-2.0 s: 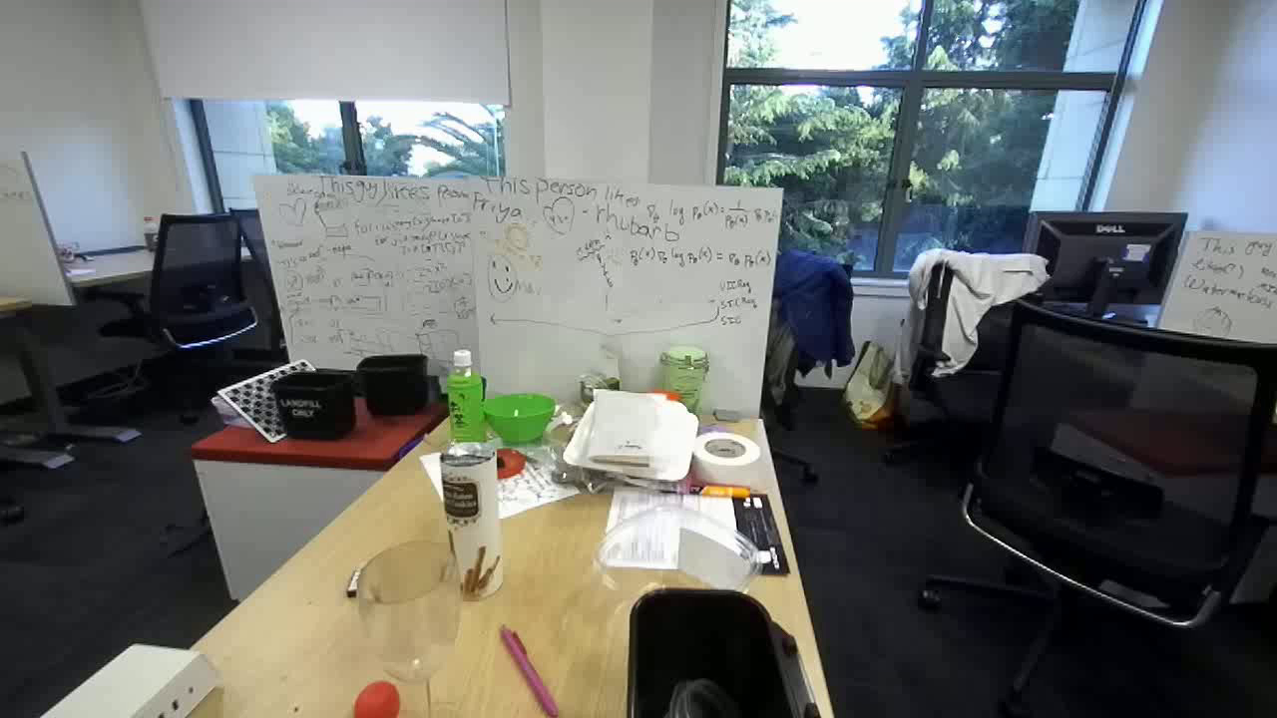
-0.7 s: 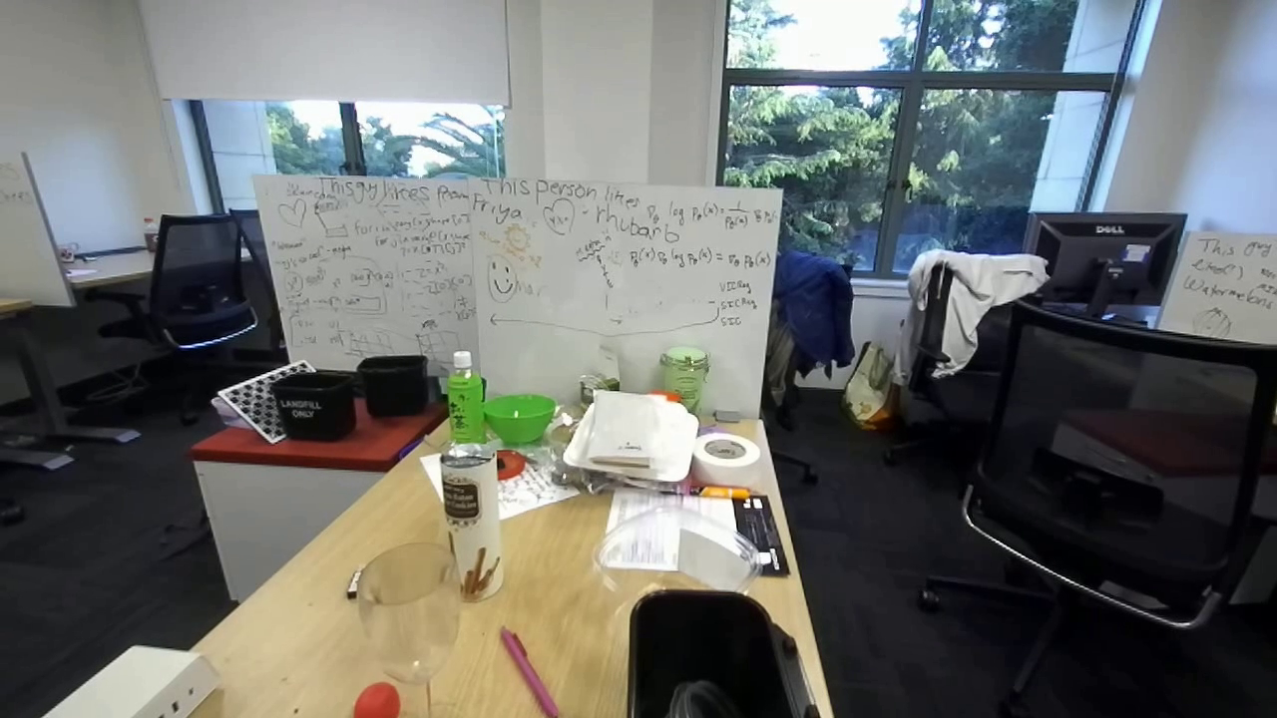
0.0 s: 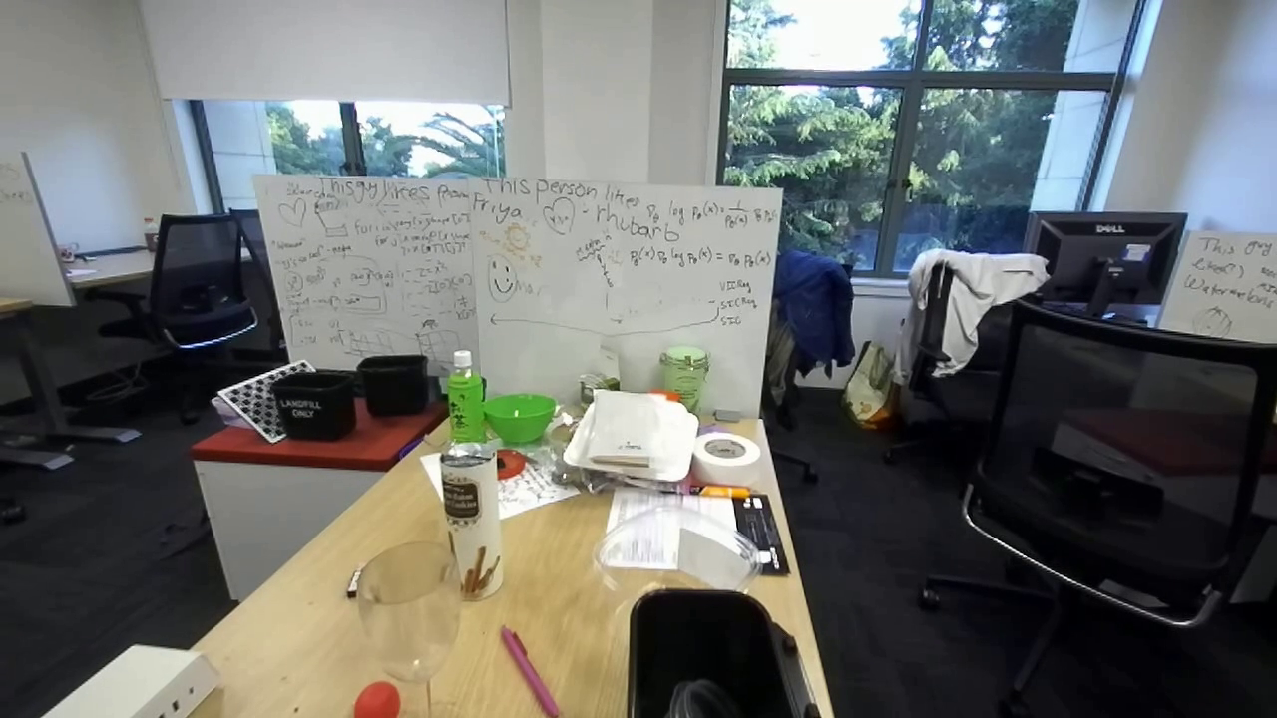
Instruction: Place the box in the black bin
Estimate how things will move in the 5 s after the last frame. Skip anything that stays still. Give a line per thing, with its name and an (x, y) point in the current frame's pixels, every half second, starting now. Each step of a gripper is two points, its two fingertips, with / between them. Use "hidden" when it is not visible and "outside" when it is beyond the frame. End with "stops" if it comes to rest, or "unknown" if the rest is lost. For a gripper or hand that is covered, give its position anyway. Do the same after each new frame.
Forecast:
gripper: outside outside outside/(169, 707) outside/(180, 704) outside outside outside outside outside outside outside

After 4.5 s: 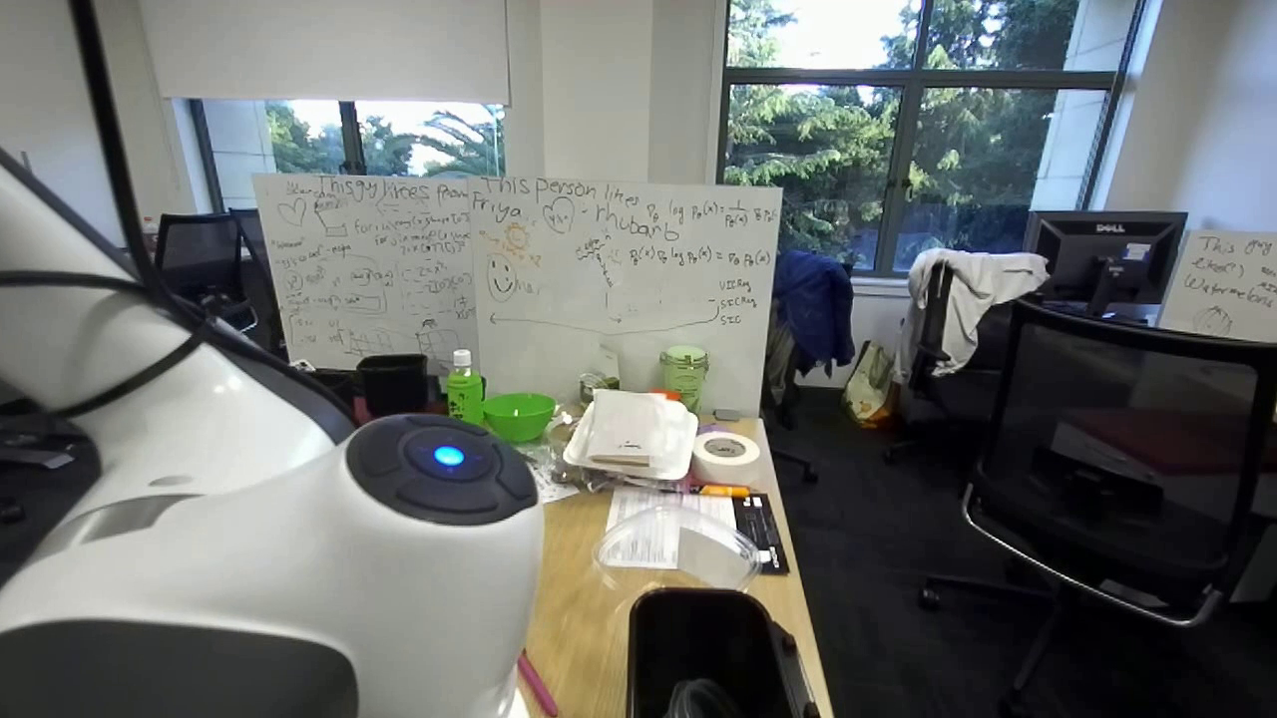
small grey-white box: hidden hidden hidden hidden hidden hidden hidden hidden (515, 486) (610, 475) (674, 584)
gripper: outside outside outside outside outside outside outside (441, 677)/(435, 633) (478, 504)/(472, 465) (594, 481)/(586, 443) (666, 617)/(661, 573)

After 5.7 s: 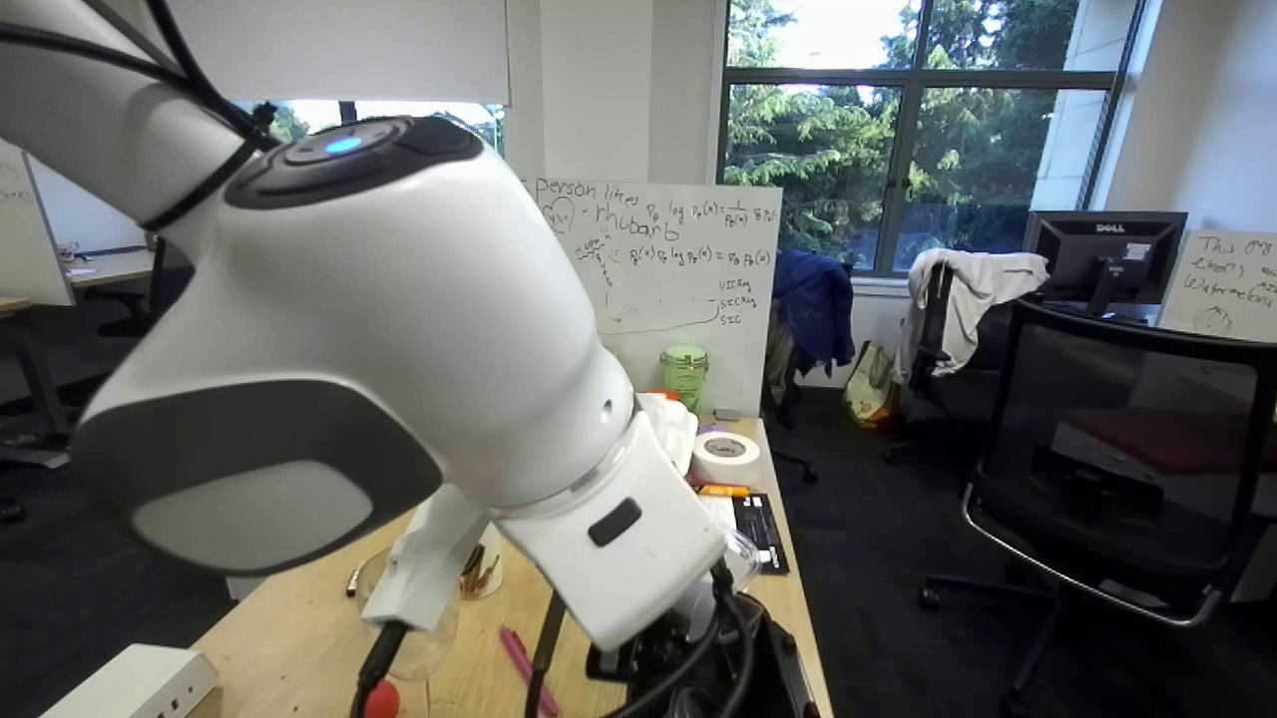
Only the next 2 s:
small grey-white box: (710, 654) (753, 710) stops
gripper: (679, 647)/(684, 596) (658, 673)/(677, 565) (658, 673)/(677, 565) (652, 679)/(672, 561) (594, 697)/(606, 570)

